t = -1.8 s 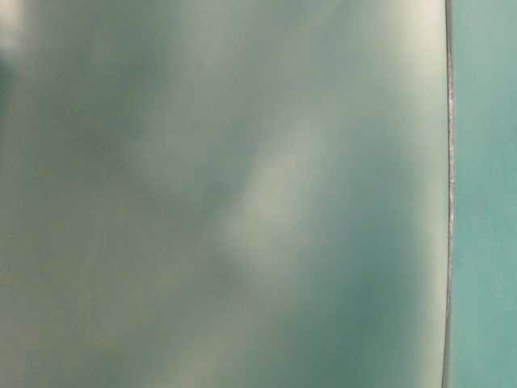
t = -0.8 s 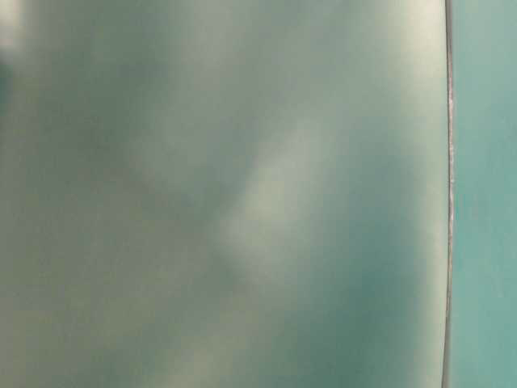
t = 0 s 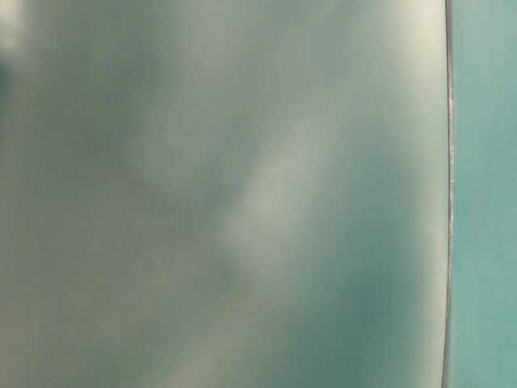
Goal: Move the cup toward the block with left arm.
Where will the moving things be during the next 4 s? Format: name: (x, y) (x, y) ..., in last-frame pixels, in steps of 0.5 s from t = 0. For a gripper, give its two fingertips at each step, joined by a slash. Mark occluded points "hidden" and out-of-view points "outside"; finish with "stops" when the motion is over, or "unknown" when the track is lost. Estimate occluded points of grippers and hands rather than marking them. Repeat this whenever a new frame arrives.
orange cup: hidden hidden hidden hidden hidden hidden (413, 354) (410, 238) (404, 150)
black robot gripper: outside outside outside outside outside outside (434, 373)/(418, 359) (435, 237)/(420, 244) (427, 141)/(414, 157)

